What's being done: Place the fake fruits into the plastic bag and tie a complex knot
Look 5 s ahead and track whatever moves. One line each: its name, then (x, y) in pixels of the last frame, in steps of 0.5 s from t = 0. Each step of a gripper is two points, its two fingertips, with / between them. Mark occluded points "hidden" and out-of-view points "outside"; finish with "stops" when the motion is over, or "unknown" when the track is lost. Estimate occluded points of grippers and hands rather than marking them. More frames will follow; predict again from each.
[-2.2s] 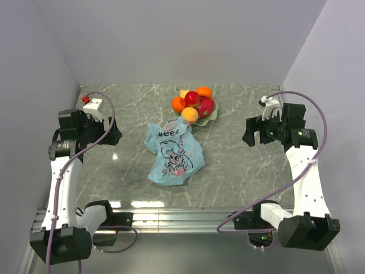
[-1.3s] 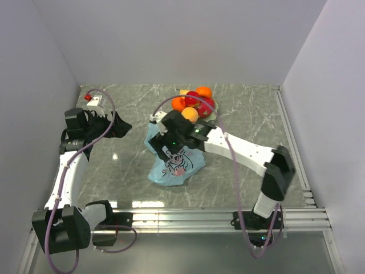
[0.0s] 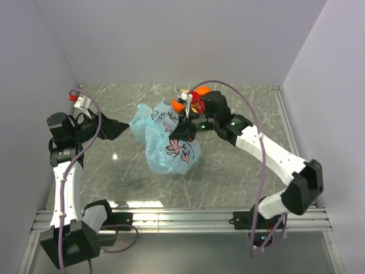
light blue plastic bag: (167, 138) (177, 126) (176, 131) (173, 135) (169, 139) (166, 142) (164, 144) (167, 143) (169, 142) (171, 143) (168, 146)
robot's left gripper: (117, 121)/(128, 124) (113, 107)/(123, 109) (121, 109)/(129, 111) (162, 131)/(167, 135) (161, 135)/(161, 135) (152, 124)/(152, 124) (162, 125)/(162, 125) (171, 128)/(171, 128) (151, 126)/(163, 133) (152, 143)/(152, 143) (133, 126)/(143, 135)
robot's right gripper: (169, 137)/(169, 137) (180, 138)/(180, 138) (185, 150)/(185, 150) (178, 159)/(178, 159) (183, 158)/(184, 154) (194, 143)/(205, 127) (183, 138)/(197, 118) (170, 142)/(177, 135) (184, 135)/(184, 135) (191, 134)/(191, 134) (202, 150)/(202, 150)

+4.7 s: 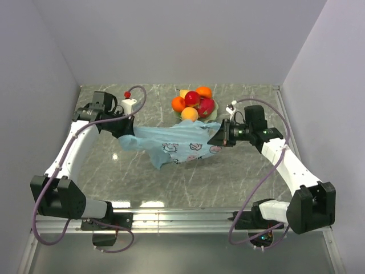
light blue plastic bag: (173, 143) (164, 148) (171, 143) (173, 151) (176, 156) (179, 159) (178, 151) (173, 141) (170, 138) (165, 140) (158, 134)
robot's left gripper: (135, 138)/(135, 138) (142, 111)/(152, 126) (165, 142)/(166, 162) (155, 165)/(155, 165) (157, 167)/(157, 167) (155, 167)/(155, 167) (146, 151)/(147, 163) (134, 129)/(149, 136) (135, 136)/(150, 129) (145, 148)/(153, 144) (143, 131)/(143, 131)
robot's right gripper: (208, 143)/(208, 143) (198, 148)/(198, 148) (197, 144)/(197, 144) (209, 142)/(221, 145) (187, 125)/(199, 111) (186, 160)/(189, 155) (203, 146)/(203, 146) (191, 144)/(191, 144) (183, 140)/(183, 140) (181, 143)/(181, 143) (180, 135)/(192, 133)

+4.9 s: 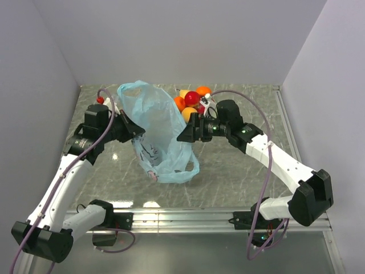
light blue plastic bag: (159, 134) (153, 135) (151, 134) (151, 131) (150, 129) (150, 128) (150, 128) (149, 129) stops
red apple: (192, 99) (192, 99) (192, 99) (192, 99) (192, 99) (192, 99) (188, 87) (163, 110) (152, 141) (154, 149) (155, 149)
robot's left gripper: (144, 130)/(144, 130) (136, 133)/(136, 133) (136, 134)/(136, 134) (136, 129)/(136, 129) (136, 127)/(136, 127) (135, 127)/(135, 127) (135, 128)/(135, 128) (136, 126)/(136, 126) (134, 127)/(134, 127) stops
robot's right gripper: (177, 138)/(189, 138) (199, 114)/(215, 109) (192, 105)/(209, 102) (187, 88)/(204, 87) (184, 96)/(201, 95) (184, 101)/(199, 101) (184, 96)/(198, 96) (154, 117)/(162, 104) (155, 128)/(165, 115) (186, 109)/(202, 106) (185, 117)/(200, 115)

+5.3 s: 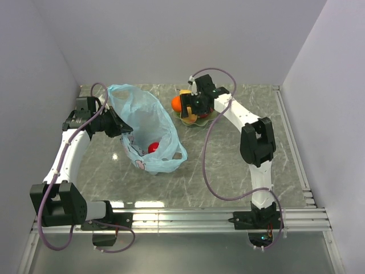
yellow-orange peach: (189, 115) (189, 115) (171, 108) (156, 126) (145, 142) (141, 142) stops
orange: (179, 103) (179, 103) (179, 105) (179, 106) (179, 106) (179, 106) (179, 106) (180, 104) (172, 102) (147, 118) (139, 157)
robot's right gripper: (182, 117)/(197, 115) (183, 120)/(196, 118) (179, 107)/(192, 103) (143, 130)/(152, 117) (170, 100)/(183, 90) (171, 102)/(184, 92) (171, 108)/(182, 98) (173, 113)/(183, 104) (174, 96)/(185, 89) (141, 128)/(149, 113) (175, 101)/(186, 91)

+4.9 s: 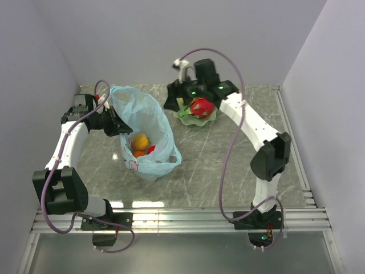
red dragon fruit: (199, 108) (199, 108) (200, 108) (201, 106) (201, 105) (201, 109) (198, 118) (196, 117) (184, 102) (152, 105) (154, 137)
yellow pear: (186, 97) (186, 97) (186, 96) (186, 96) (186, 96) (187, 99) (188, 103) hidden (188, 119) stops
orange: hidden hidden (204, 94) (204, 93) (203, 91) (203, 95) (205, 106) (205, 118) (204, 118) (204, 118) hidden
green scalloped plate: (194, 110) (194, 110) (194, 110) (194, 109) (194, 109) (195, 111) (197, 116) stops
robot's right gripper: (163, 107)/(175, 97) (187, 110)/(193, 100) (186, 118)/(189, 109) (184, 118)/(186, 108) (184, 112)/(184, 112) (185, 115)/(185, 115) (186, 116)/(186, 116) (187, 109)/(187, 109) (183, 81)/(183, 81) (141, 95)/(141, 95) (138, 133)/(145, 123)

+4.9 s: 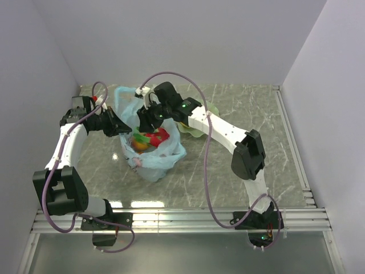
yellow pear: (188, 118) (188, 118) (188, 118) (189, 119) (193, 126) (194, 131) (194, 130) (194, 126) (194, 119) (191, 109) (163, 140)
robot's right gripper: (139, 131)/(144, 124) (154, 99)/(164, 86) (186, 106)/(199, 100) (182, 116)/(195, 111) (182, 127)/(192, 123) (187, 122)/(188, 121) (188, 121)/(198, 115) (188, 132)/(199, 126) (187, 133)/(197, 129) (190, 112)/(201, 109) (156, 123)/(166, 111)

